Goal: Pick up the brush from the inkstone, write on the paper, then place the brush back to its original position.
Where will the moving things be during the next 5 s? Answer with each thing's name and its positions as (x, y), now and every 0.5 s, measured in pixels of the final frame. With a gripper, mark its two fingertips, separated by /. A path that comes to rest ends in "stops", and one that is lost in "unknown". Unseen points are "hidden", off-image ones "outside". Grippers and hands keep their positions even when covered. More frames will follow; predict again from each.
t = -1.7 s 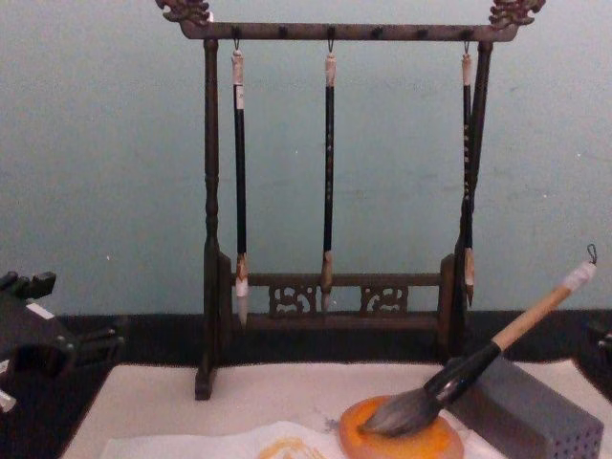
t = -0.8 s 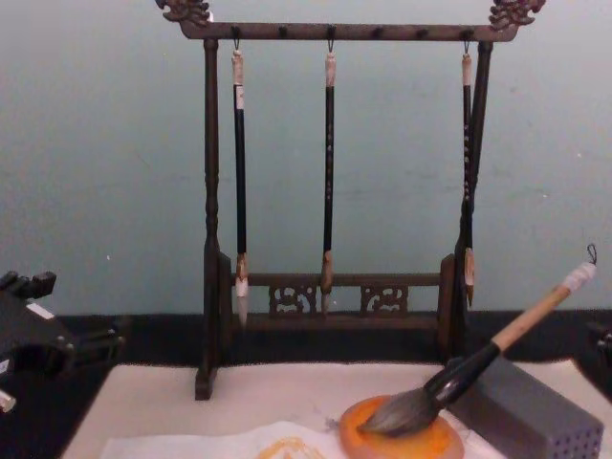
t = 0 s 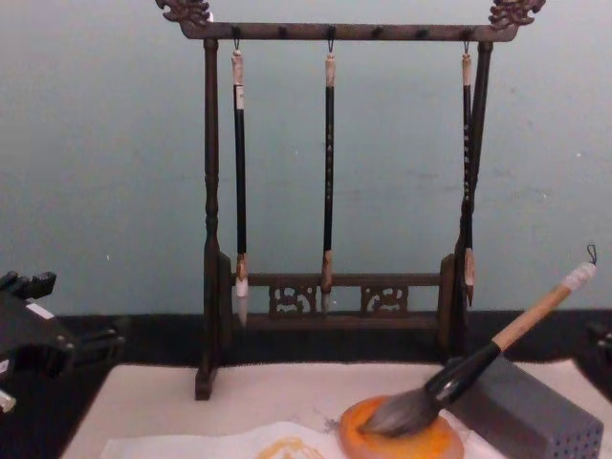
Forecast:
right gripper: (593, 333)/(610, 314) (593, 333)/(610, 314) (590, 331)/(610, 315) (575, 320)/(610, 320) (549, 294)/(583, 323) (521, 282)/(550, 319) (502, 276)/(531, 313) (493, 277)/(523, 313) (494, 281)/(522, 312) (495, 285)/(520, 312) (507, 296)/(516, 304)

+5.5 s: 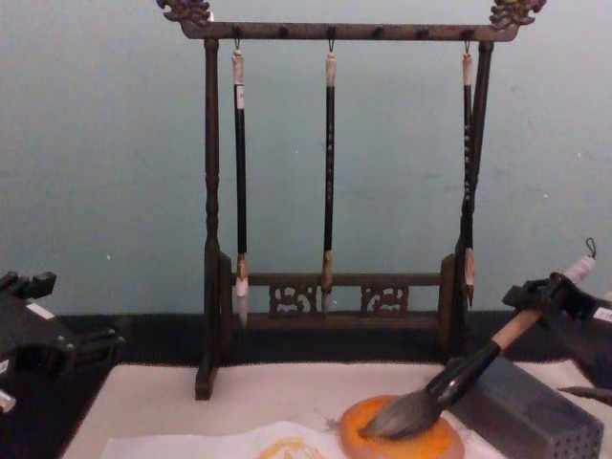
large calligraphy brush with wooden handle: (477, 353) (478, 324) (491, 286) (518, 272) (543, 283) (554, 315) (552, 351) (547, 384) (532, 405) (523, 424) (509, 438)
right gripper: (507, 296)/(516, 304) (500, 260)/(512, 267) (498, 215)/(514, 218) (507, 201)/(527, 193) (520, 217)/(539, 199) (523, 253)/(541, 230) (516, 293)/(533, 268) (507, 329)/(523, 303) (491, 352)/(506, 324) (475, 380)/(488, 348) (455, 402)/(467, 366)

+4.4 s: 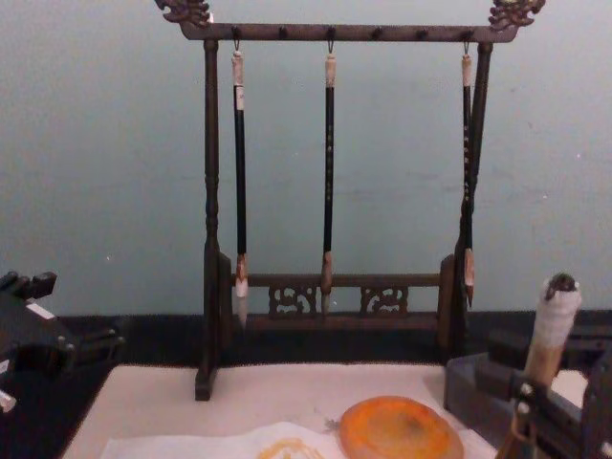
large calligraphy brush with wooden handle: (526, 422) (512, 436) (497, 449) (489, 418) (494, 349) (500, 296) (493, 299) (486, 303) (481, 312) (478, 329) (479, 337)
right gripper: (479, 376)/(492, 344) (459, 397)/(471, 362) (439, 419)/(450, 381) (432, 385)/(447, 352) (453, 293)/(471, 269) (482, 220)/(501, 206) (490, 226)/(506, 220) (498, 232)/(511, 234) (503, 242)/(514, 251) (501, 260)/(512, 270) (504, 267)/(514, 277)

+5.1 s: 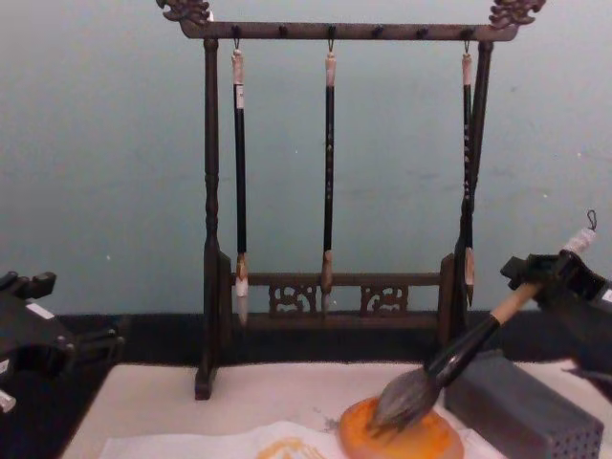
large calligraphy brush with wooden handle: (480, 338) (478, 345) (477, 351) (477, 354) stops
right gripper: (505, 268)/(514, 277) (504, 277)/(514, 287) (505, 288)/(515, 297) (502, 285)/(518, 304) (497, 278)/(522, 310) (498, 274)/(526, 309) (501, 270)/(531, 308) (501, 289)/(546, 310) (501, 314)/(563, 313) (500, 335)/(576, 316) (495, 338)/(573, 317)

